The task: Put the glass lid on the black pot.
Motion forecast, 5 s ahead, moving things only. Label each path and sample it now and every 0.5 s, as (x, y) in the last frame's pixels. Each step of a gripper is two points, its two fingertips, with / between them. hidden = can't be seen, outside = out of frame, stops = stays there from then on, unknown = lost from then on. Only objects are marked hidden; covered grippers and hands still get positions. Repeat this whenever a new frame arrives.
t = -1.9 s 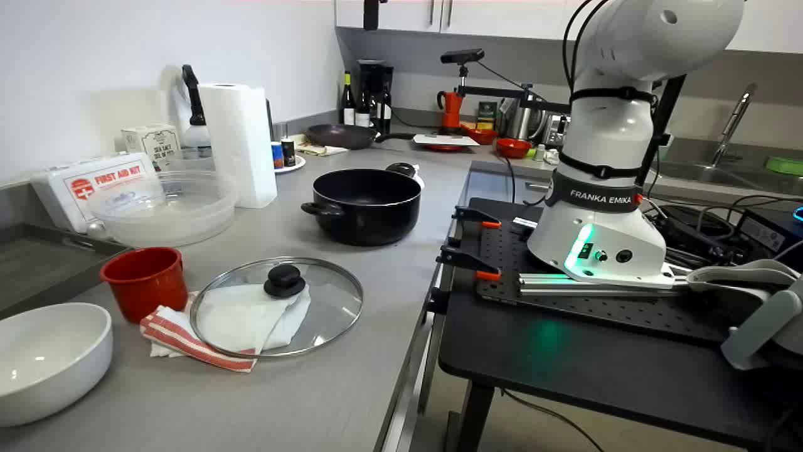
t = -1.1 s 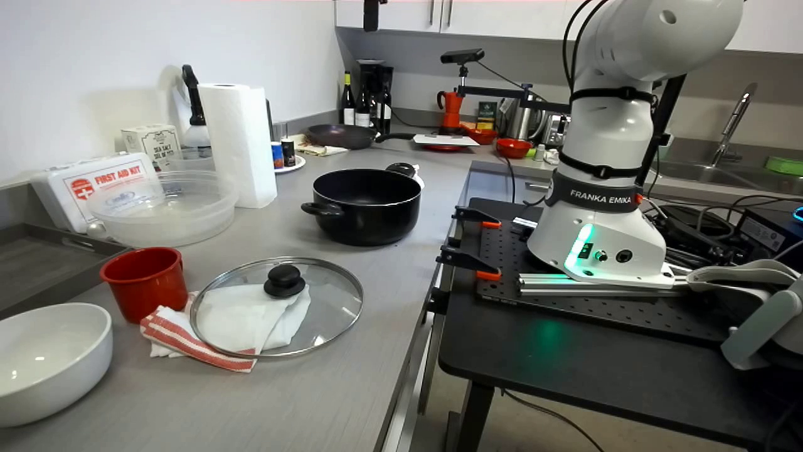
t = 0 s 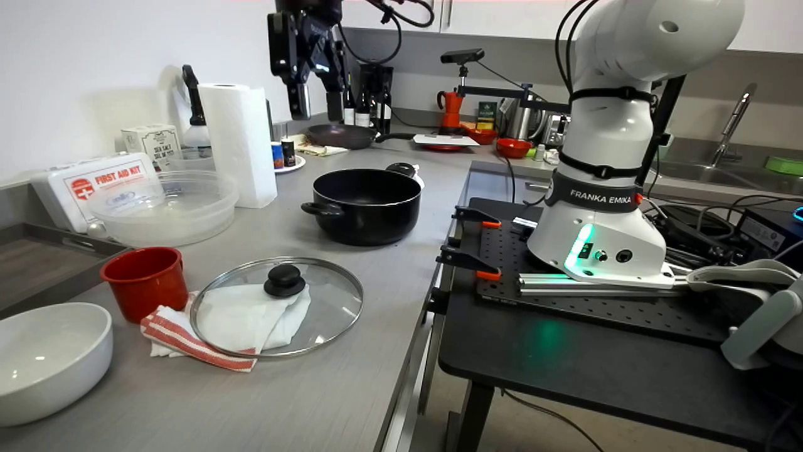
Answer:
gripper: (336, 122)/(304, 122) (316, 171)/(284, 188) (301, 205)/(267, 229) (299, 227)/(265, 253) (305, 247)/(271, 275) (307, 257)/(276, 284) (301, 268)/(284, 283) (300, 267)/(283, 282) (293, 237)/(276, 251) (292, 220)/(271, 235) (304, 230)/(270, 257)

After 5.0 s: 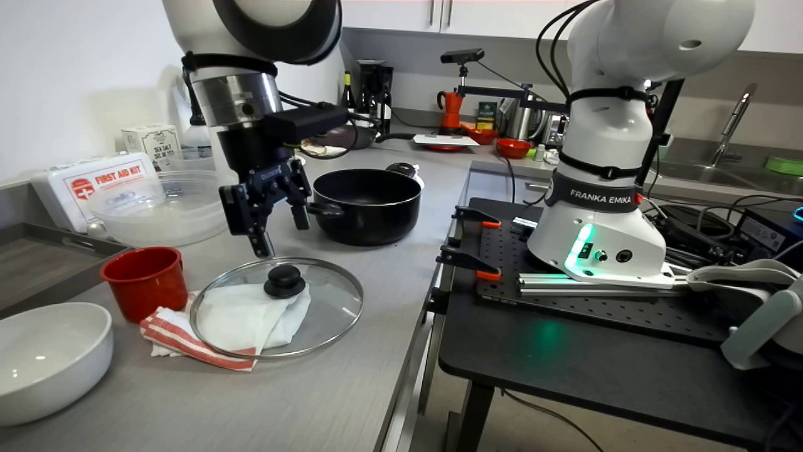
glass lid with black knob: (276, 306) (276, 306) (276, 306) (276, 306) (280, 304) (281, 304) (283, 295) (280, 274) (271, 252) (264, 213) (279, 177)
gripper: (304, 230)/(270, 257) (296, 244)/(261, 273) (295, 254)/(261, 281) (306, 258)/(274, 287) (304, 269)/(284, 288) (302, 271)/(285, 287) (305, 264)/(289, 280) (307, 237)/(292, 252) (301, 220)/(287, 236) (294, 181)/(276, 192) (304, 155)/(284, 162)

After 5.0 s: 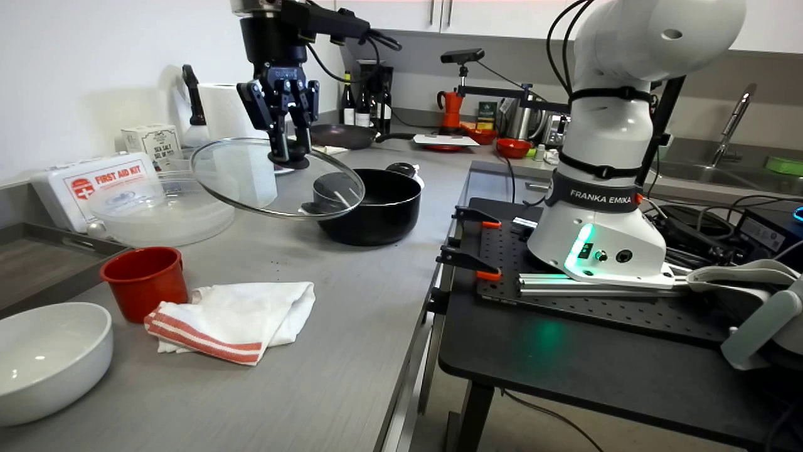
glass lid with black knob: (279, 177) (300, 163) (322, 158) (342, 159) (349, 163) (357, 170) (363, 176) (368, 180) stops
gripper: (304, 155)/(284, 162) (321, 142)/(300, 147) (340, 138)/(320, 142) (359, 143)/(340, 146) (364, 148)/(345, 151) (370, 155)/(351, 158) (377, 160)/(358, 163) (383, 166)/(364, 170) stops

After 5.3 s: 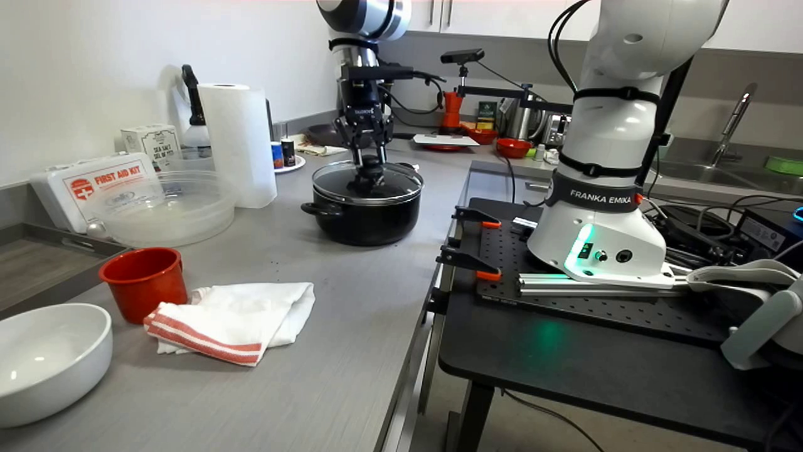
gripper: (382, 165)/(363, 168) (384, 164)/(360, 168) (385, 157)/(350, 161) (387, 158)/(351, 164) (404, 165)/(369, 172) (419, 176)/(383, 183) (423, 186)/(384, 194) (422, 194)/(383, 202) (418, 199)/(379, 207) (414, 201)/(375, 208) (407, 200)/(368, 207)

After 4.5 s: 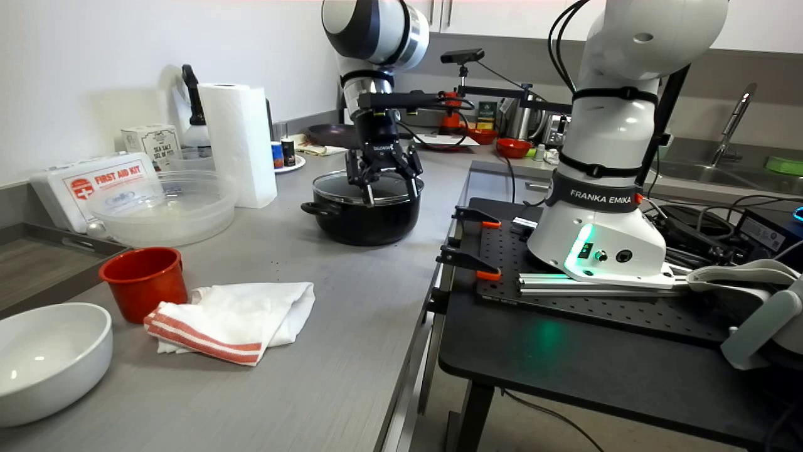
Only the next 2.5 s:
gripper: (413, 201)/(374, 208) (407, 200)/(368, 207) (404, 200)/(365, 206) (404, 200)/(365, 207) (404, 194)/(364, 199) (397, 180)/(357, 181)

